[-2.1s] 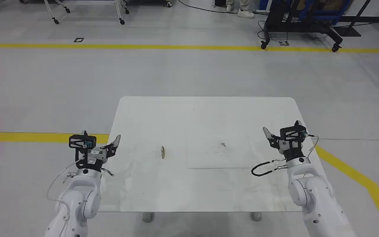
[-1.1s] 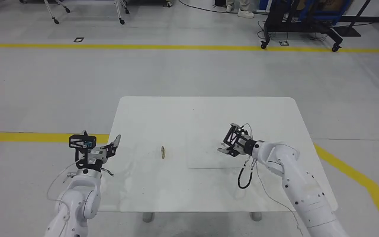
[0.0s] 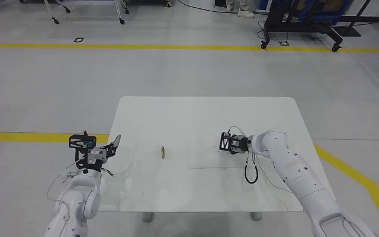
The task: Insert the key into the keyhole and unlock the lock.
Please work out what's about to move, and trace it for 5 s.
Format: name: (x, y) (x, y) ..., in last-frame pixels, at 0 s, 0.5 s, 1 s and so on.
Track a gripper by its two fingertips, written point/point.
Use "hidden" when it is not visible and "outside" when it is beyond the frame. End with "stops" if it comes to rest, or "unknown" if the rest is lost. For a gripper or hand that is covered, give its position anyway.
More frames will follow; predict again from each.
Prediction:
small metal key: hidden hidden hidden hidden hidden hidden hidden (230, 136) (226, 133) (220, 127) (211, 128)
robot's left gripper: (85, 132)/(123, 136) (85, 132)/(123, 136) (85, 132)/(124, 136) (165, 120)/(188, 147) (182, 125)/(199, 152) (186, 128)/(200, 154) (186, 128)/(201, 154) (185, 122)/(203, 146) (171, 117)/(195, 138) (172, 121)/(192, 143) (189, 123)/(192, 142)
robot's right gripper: (221, 145)/(221, 144) (220, 142)/(220, 141) (220, 142)/(220, 141) (220, 142)/(220, 141) (220, 142)/(220, 141) (220, 142)/(220, 141) (226, 137)/(226, 137) (229, 137)/(229, 136) (223, 130)/(223, 129) (222, 128)/(222, 127) (206, 123)/(206, 122)

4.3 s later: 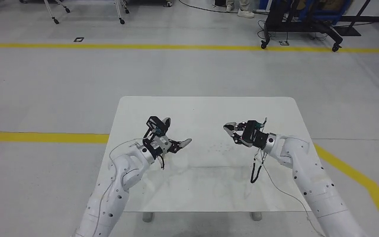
small metal key: (224, 127) (215, 128) (205, 128) (197, 129) (197, 132) (197, 135) (198, 138) (199, 141) (199, 142) (201, 140) (204, 135)
robot's left gripper: (169, 119)/(192, 143) (185, 121)/(193, 144) (194, 125)/(192, 135) (196, 127)/(196, 131) (196, 128)/(196, 129) (192, 128)/(192, 129) (197, 141)/(197, 141) (198, 143)/(199, 143) (197, 142)/(197, 142) (196, 142)/(196, 143) (177, 122)/(184, 142)
robot's right gripper: (223, 127)/(223, 127) (213, 128)/(213, 128) (200, 123)/(200, 123) (196, 125)/(196, 125) (197, 124)/(197, 124) (203, 138)/(204, 118) (208, 152)/(209, 126) (200, 149)/(200, 138) (200, 145)/(200, 138) (200, 142)/(200, 142) (207, 133)/(207, 133)

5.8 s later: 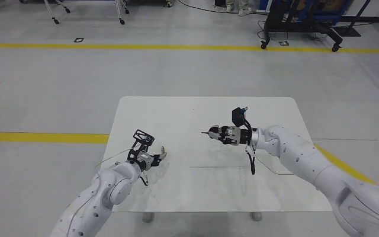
small metal key: (206, 133) (206, 133) (206, 133) (206, 133) (205, 131) (208, 115) (208, 114) (219, 114) (222, 117) (216, 122) (212, 121)
brass padlock: (163, 152) (163, 152) (165, 154) (175, 148) (173, 144) (184, 118) (184, 119) (193, 117) (199, 116) (199, 113) (198, 111)
robot's left gripper: (148, 144)/(168, 155) (158, 146)/(171, 153) (163, 149)/(164, 149) (175, 143)/(175, 143) (174, 139)/(174, 139) (188, 113)/(188, 113) (187, 115)/(187, 114) (203, 114)/(203, 113) (203, 114)/(203, 113) (203, 110)/(203, 110) (199, 109)/(199, 109)
robot's right gripper: (207, 133)/(207, 133) (207, 133)/(207, 133) (207, 133)/(207, 133) (207, 133)/(207, 133) (207, 131)/(207, 131) (210, 116)/(210, 115) (210, 115)/(210, 115) (225, 115)/(226, 115) (227, 115)/(227, 115) (218, 121)/(218, 121) (212, 123)/(212, 123)

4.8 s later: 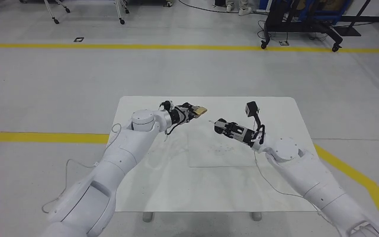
small metal key: (213, 123) (210, 120) (209, 118) (208, 118) (207, 119) (205, 119) (204, 120) (204, 121) (204, 121) (206, 119) (209, 116)
robot's right gripper: (214, 122)/(214, 122) (211, 120)/(211, 120) (210, 117)/(210, 117) (209, 118)/(209, 118) (209, 117)/(209, 117) (209, 116)/(209, 116) (203, 121)/(203, 121) (202, 122)/(202, 122) (202, 121)/(202, 122) (204, 118)/(205, 119) (214, 110)/(213, 124)

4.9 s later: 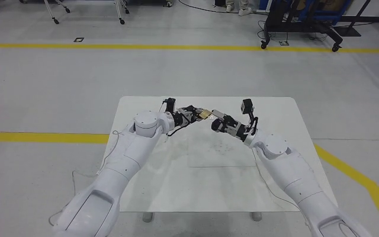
robot's left gripper: (203, 111)/(204, 110) (203, 103)/(203, 103) (205, 106)/(205, 106) (206, 107)/(206, 107) (207, 112)/(207, 112) (207, 114)/(207, 114) (207, 112)/(207, 112) (206, 107)/(206, 107) (206, 108)/(207, 108) (207, 109)/(208, 109) (210, 105)/(210, 105)
robot's right gripper: (214, 110)/(213, 123) (218, 109)/(214, 125) (217, 116)/(215, 121) (213, 120)/(213, 120) (215, 115)/(215, 115) (215, 118)/(215, 118) (213, 116)/(213, 116) (217, 118)/(213, 123) (213, 115)/(210, 120) (213, 115)/(213, 116) (217, 114)/(217, 114)

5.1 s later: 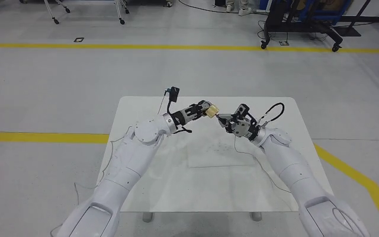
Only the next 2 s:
small metal key: (217, 115) (215, 118) (208, 127) (207, 141) (207, 150)
brass padlock: (210, 110) (209, 111) (205, 118) (205, 134) (205, 143)
robot's left gripper: (210, 104)/(210, 104) (209, 104)/(209, 104) (206, 102)/(206, 102) (208, 131)/(208, 131) (203, 135)/(211, 133)
robot's right gripper: (217, 115)/(217, 115) (220, 114)/(220, 114) (230, 103)/(220, 117) (267, 96)/(246, 113) (267, 96)/(246, 114)

